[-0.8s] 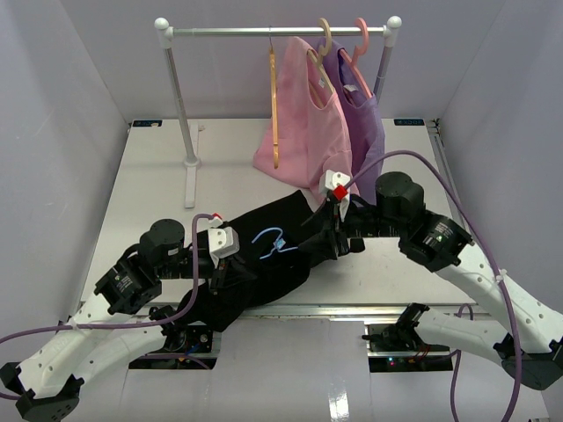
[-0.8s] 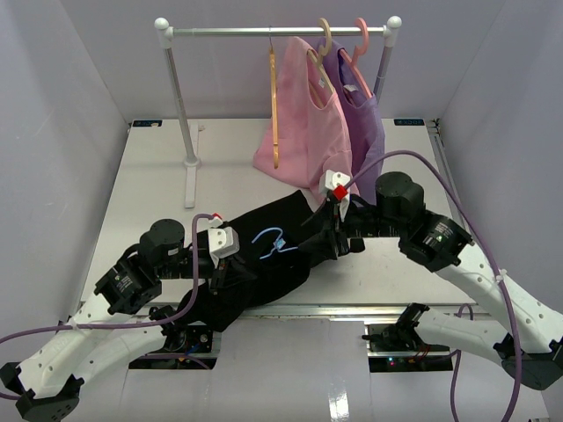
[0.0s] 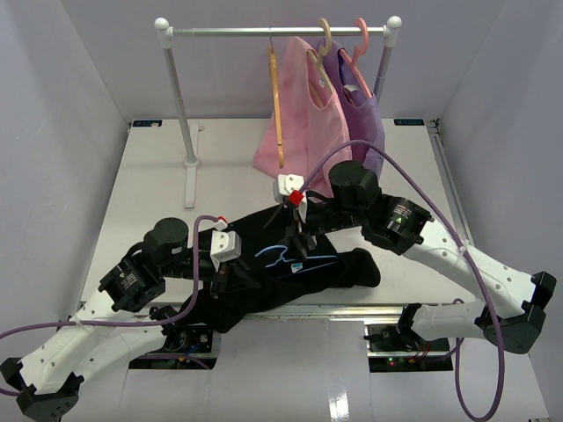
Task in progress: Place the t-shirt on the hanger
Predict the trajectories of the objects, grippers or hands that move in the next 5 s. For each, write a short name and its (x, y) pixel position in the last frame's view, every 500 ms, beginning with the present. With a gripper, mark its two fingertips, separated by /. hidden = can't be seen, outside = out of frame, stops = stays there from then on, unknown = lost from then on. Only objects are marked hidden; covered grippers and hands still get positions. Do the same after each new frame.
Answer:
black t-shirt: (273, 264) (273, 264) (273, 264) (278, 260) (287, 254) (289, 250) (292, 252) (294, 253) (294, 256) (283, 222) (266, 220)
light blue hanger: (289, 266) (289, 264) (289, 262) (297, 254) (307, 240) (303, 227) (308, 227) (308, 228) (300, 231) (285, 185) (253, 178)
robot's left gripper: (262, 282)/(262, 282) (259, 279)/(259, 279) (262, 278)/(262, 278) (263, 270)/(263, 272) (229, 234)/(237, 246) (224, 243)/(235, 255) (237, 245)/(237, 245) (223, 221)/(223, 221) (212, 214)/(225, 222) (224, 192)/(243, 210) (222, 209)/(242, 225)
robot's right gripper: (264, 254)/(263, 230) (281, 243)/(284, 216) (281, 260)/(278, 233) (272, 247)/(272, 247) (285, 227)/(285, 227) (281, 205)/(281, 205) (285, 205)/(285, 205) (291, 207)/(291, 207) (291, 214)/(291, 214) (272, 167)/(272, 167) (257, 150)/(257, 150)

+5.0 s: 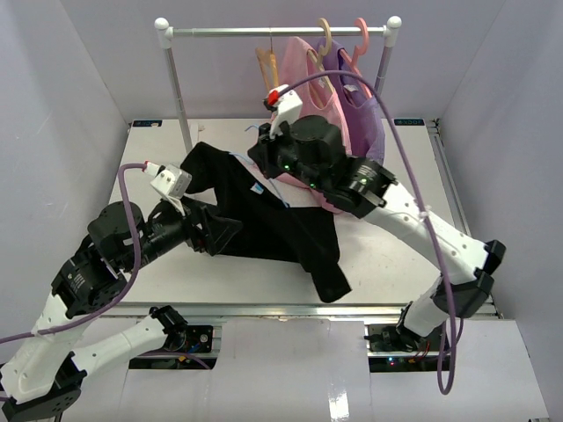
black t-shirt: (266, 220) (247, 220) (242, 216) (246, 220) (249, 229) (253, 238) (249, 209) (236, 169) (226, 157) stops
light blue hanger: (253, 178) (229, 181) (226, 183) (231, 187) (233, 189) (234, 191) (226, 145) (213, 90) (201, 81) stops
robot's left gripper: (221, 208)/(242, 222) (211, 210)/(235, 218) (221, 223)/(240, 228) (238, 232)/(238, 232) (235, 235)/(235, 235) (227, 233)/(227, 233) (218, 188)/(218, 188) (210, 117)/(210, 117) (198, 112)/(198, 112) (182, 116)/(211, 116) (212, 166)/(237, 177)
robot's right gripper: (249, 151)/(249, 151) (219, 154)/(219, 154) (226, 146)/(226, 146) (235, 156)/(235, 156) (236, 157)/(254, 153) (257, 150)/(288, 140) (356, 162)/(384, 152) (335, 212)/(360, 194) (350, 219)/(373, 201) (352, 217)/(376, 200) (334, 217)/(362, 205)

